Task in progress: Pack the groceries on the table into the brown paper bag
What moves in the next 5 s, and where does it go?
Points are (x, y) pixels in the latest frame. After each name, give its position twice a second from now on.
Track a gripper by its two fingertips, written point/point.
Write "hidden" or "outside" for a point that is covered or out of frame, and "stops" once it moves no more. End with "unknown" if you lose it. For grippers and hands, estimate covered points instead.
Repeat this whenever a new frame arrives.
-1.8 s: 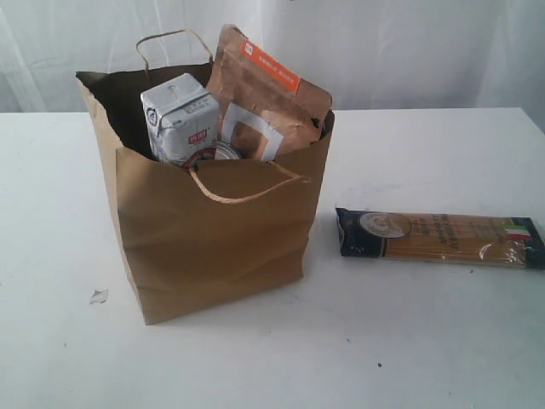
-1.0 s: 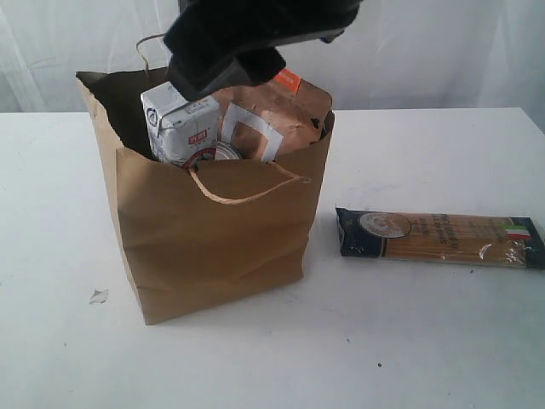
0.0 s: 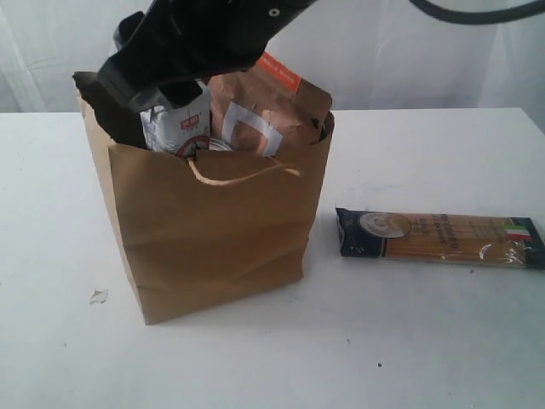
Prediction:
white carton: (177, 126) (182, 134) (184, 136) (184, 136) (183, 136) (174, 129) (159, 116) (154, 115) (158, 134) (158, 142) (144, 163)
robot's right gripper: (133, 99)/(187, 65) (135, 86)/(187, 51) (137, 99)/(195, 58) (146, 109)/(206, 68) (153, 137)/(202, 104) (140, 109)/(186, 81) (126, 91)/(173, 63) (122, 90)/(167, 62) (134, 125)/(173, 95) (135, 130)/(176, 99) (124, 114)/(174, 78)

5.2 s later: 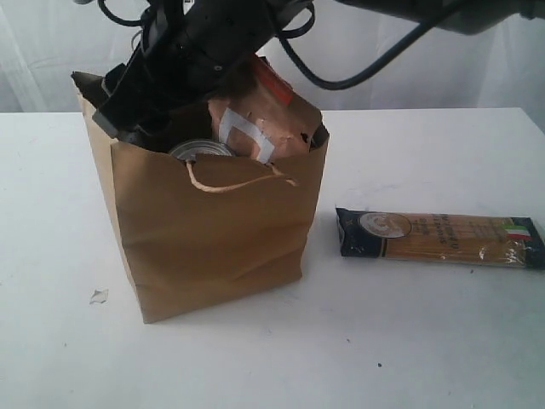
spaghetti packet: (440, 238) (440, 238) (440, 238) (440, 238) (440, 238) (440, 238) (440, 238) (464, 285) (450, 334) (437, 330) (427, 327)
robot's right gripper: (128, 118)/(177, 82) outside outside (475, 192)/(507, 122) (431, 253)/(441, 195) (404, 250)/(415, 194) (372, 253)/(381, 200) (374, 281)/(394, 260) (373, 284)/(397, 275) (378, 266)/(407, 264) (369, 246)/(427, 238)

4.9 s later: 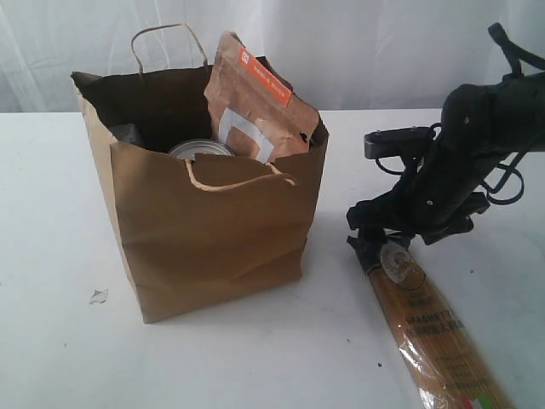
spaghetti packet: (427, 327) (427, 327) (432, 330) (438, 274) (444, 218) (460, 102) (407, 38) (301, 29) (195, 19) (138, 20) (146, 38)
robot's right gripper: (365, 246)/(424, 240) (367, 261)/(423, 251) (367, 272)/(405, 263) (372, 221)/(400, 214) (399, 123)/(433, 115) outside outside outside outside outside outside

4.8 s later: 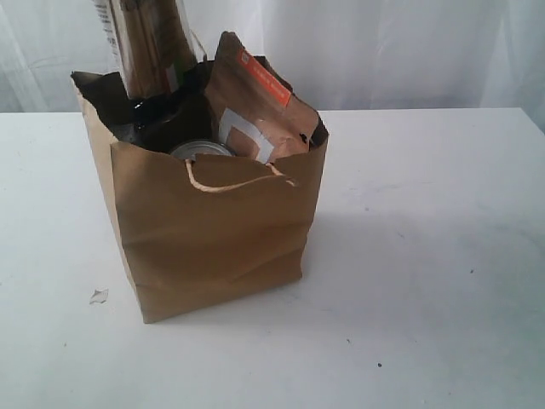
spaghetti packet: (146, 30) (146, 51) (155, 93) (162, 123) (165, 128) (165, 129) (162, 133) (158, 139) (149, 160) (154, 150) (161, 144)
robot's right gripper: outside outside outside (117, 38)/(150, 19) (119, 20)/(152, 3) (130, 24)/(164, 9) (108, 51)/(142, 32) (110, 86)/(142, 64) (114, 156)/(163, 122) (118, 135)/(169, 102) (135, 107)/(187, 75)

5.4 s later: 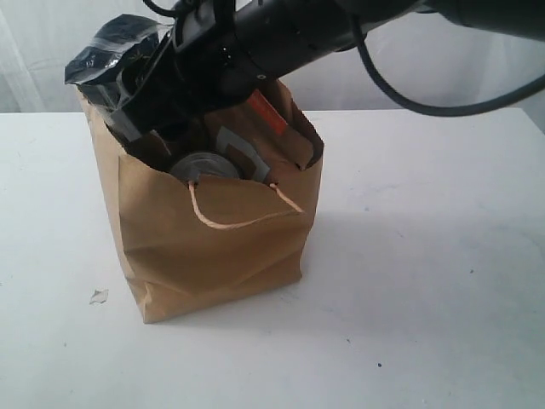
spaghetti packet: (160, 147) (160, 156) (159, 165) (159, 169) (161, 174) (163, 177) (165, 180) (175, 190) stops
robot's right gripper: (134, 114)/(194, 75) (141, 114)/(203, 66) (171, 140)/(222, 83) (175, 135)/(226, 76) (168, 72)/(230, 10) (180, 31)/outside outside (380, 39)/(380, 39) (387, 64)/(387, 64) (368, 112)/(369, 112) (345, 180)/(346, 180)

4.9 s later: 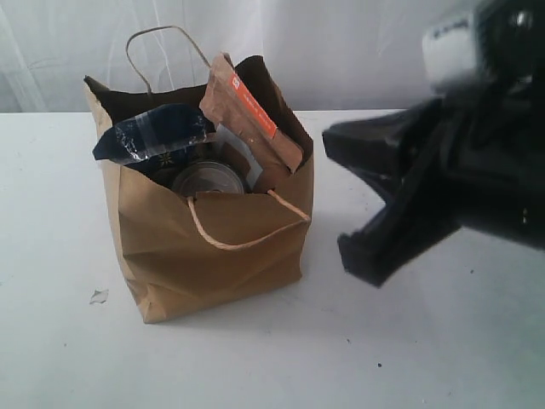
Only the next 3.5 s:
robot's right gripper: (335, 140)/(335, 140) (450, 288)/(450, 288) (527, 324)/(527, 323) (538, 338)/(538, 338) stops

